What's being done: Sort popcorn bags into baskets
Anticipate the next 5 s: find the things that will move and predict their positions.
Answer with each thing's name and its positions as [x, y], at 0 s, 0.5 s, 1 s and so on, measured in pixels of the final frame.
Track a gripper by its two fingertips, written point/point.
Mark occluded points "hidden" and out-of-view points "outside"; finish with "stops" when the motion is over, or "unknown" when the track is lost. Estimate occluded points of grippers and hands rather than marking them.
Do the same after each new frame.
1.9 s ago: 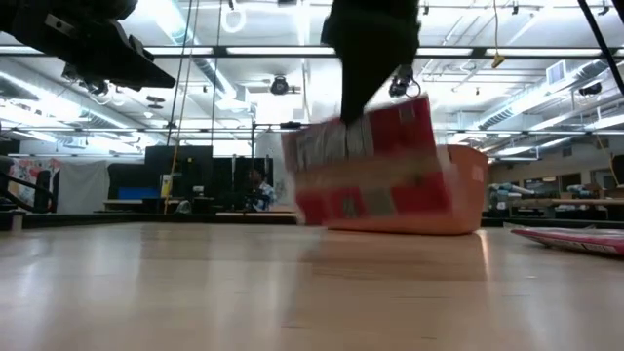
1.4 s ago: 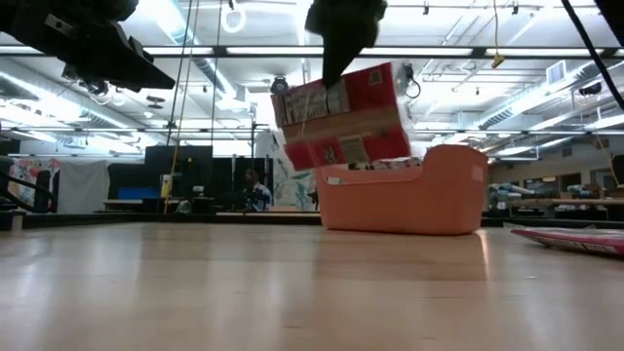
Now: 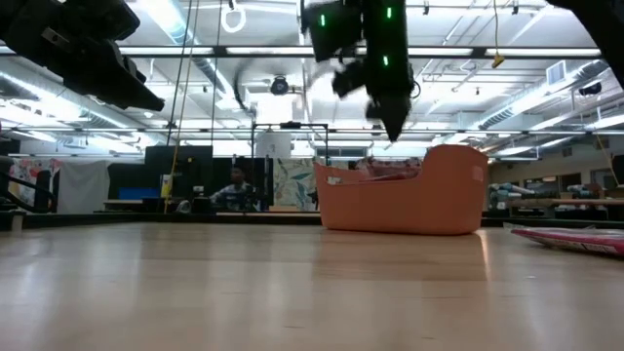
red popcorn bag: [579, 240] [579, 240] [579, 240] [579, 240] [583, 238] [571, 225] [482, 162] [383, 101] [383, 132] [383, 163] [383, 175]
robot's left gripper: [162, 107]/[161, 106] [162, 106]/[161, 106] [174, 83]/[173, 83] [176, 78]/[175, 78] [175, 80]/[174, 80] [174, 82]/[173, 82] [175, 81]/[174, 80] [176, 79]/[174, 79] [176, 80]/[174, 79] [173, 85]/[172, 85] [173, 85]/[172, 85]
robot's right gripper: [394, 141]/[394, 135] [382, 109]/[388, 109] [540, 196]/[552, 186] [543, 239]/[563, 220] [580, 250]/[588, 230] [585, 242]/[586, 241] [419, 127]/[420, 127] [351, 75]/[351, 75] [362, 116]/[362, 116] [397, 165]/[397, 162] [368, 105]/[372, 103]

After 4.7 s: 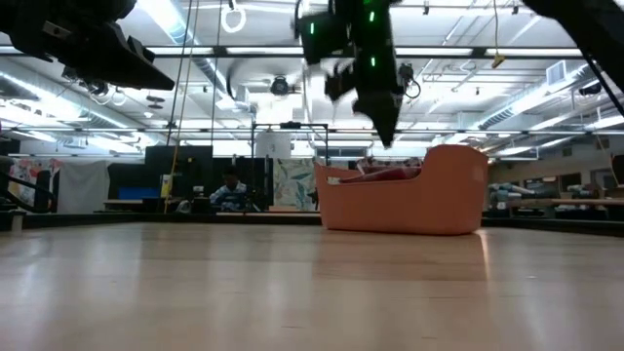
red popcorn bag: hidden hidden hidden hidden hidden hidden [558, 182] [422, 94] [400, 137] [392, 169] [392, 169]
robot's left gripper: [173, 85]/[172, 85] [173, 85]/[172, 85] [173, 85]/[172, 85] [173, 85]/[172, 85] [173, 85]/[172, 85] [173, 85]/[172, 85] [173, 85]/[172, 85] [173, 85]/[172, 84] [173, 85]/[172, 84] [173, 82]/[172, 81] [143, 29]/[141, 27]
robot's right gripper: [388, 148]/[390, 144] [381, 102]/[385, 103] outside outside outside outside [571, 145]/[571, 145] [414, 52]/[415, 52] [404, 100]/[405, 99] [402, 150]/[406, 147] [416, 127]/[423, 128]

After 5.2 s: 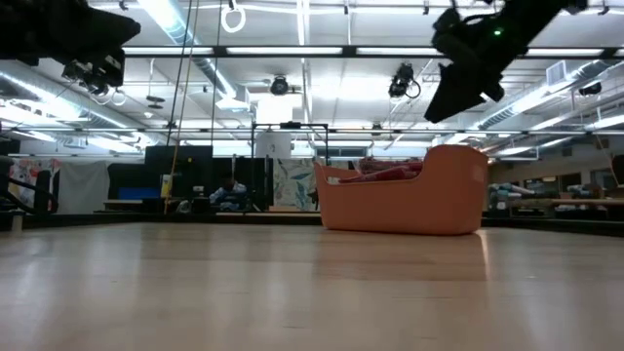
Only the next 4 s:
robot's left gripper: [140, 32]/[138, 30] [136, 29]/[134, 27] [139, 41]/[137, 39] [138, 56]/[136, 54] [137, 65]/[135, 63] stops
robot's right gripper: [424, 119]/[430, 122] [441, 100]/[444, 108] [454, 87]/[453, 97] [458, 91]/[458, 100] [458, 97]/[459, 107] stops

